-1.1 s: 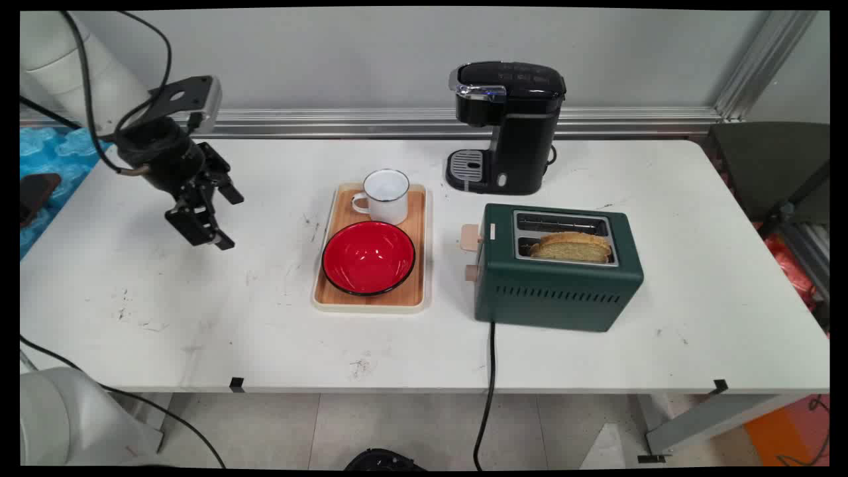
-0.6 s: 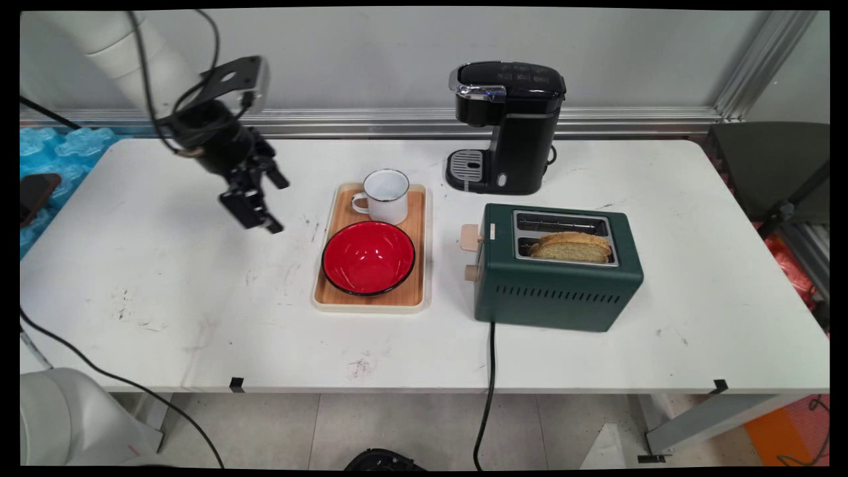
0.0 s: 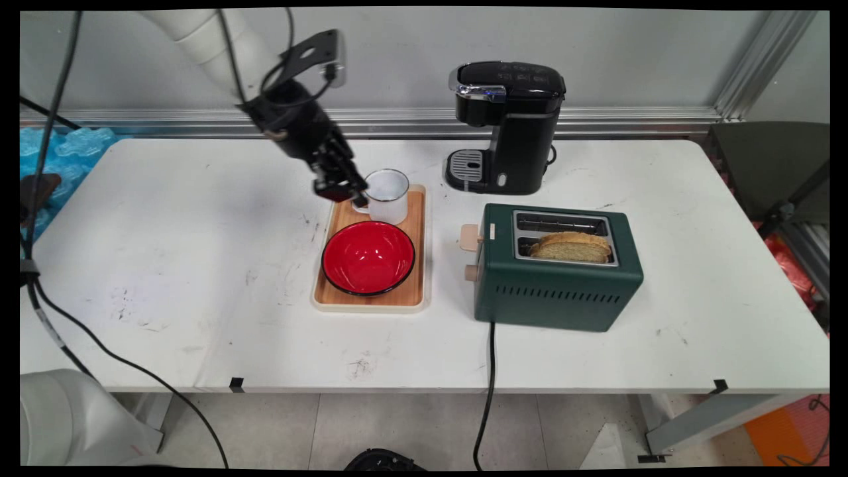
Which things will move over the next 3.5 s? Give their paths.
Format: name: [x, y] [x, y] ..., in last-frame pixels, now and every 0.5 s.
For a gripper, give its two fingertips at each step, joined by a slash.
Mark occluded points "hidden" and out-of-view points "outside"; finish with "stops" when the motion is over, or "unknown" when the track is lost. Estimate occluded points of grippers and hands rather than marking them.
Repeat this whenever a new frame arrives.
beige toaster lever: [469, 237] [469, 237] [469, 237] [469, 237] [469, 238] [469, 244] [468, 251] [468, 257]
black robot gripper: [346, 200]/[363, 200] [410, 197]/[416, 193] [444, 205]/[448, 200] [463, 218]/[466, 213] [469, 232]/[472, 226] [470, 242]/[473, 236] [470, 249]/[473, 243] [469, 254]/[472, 249]

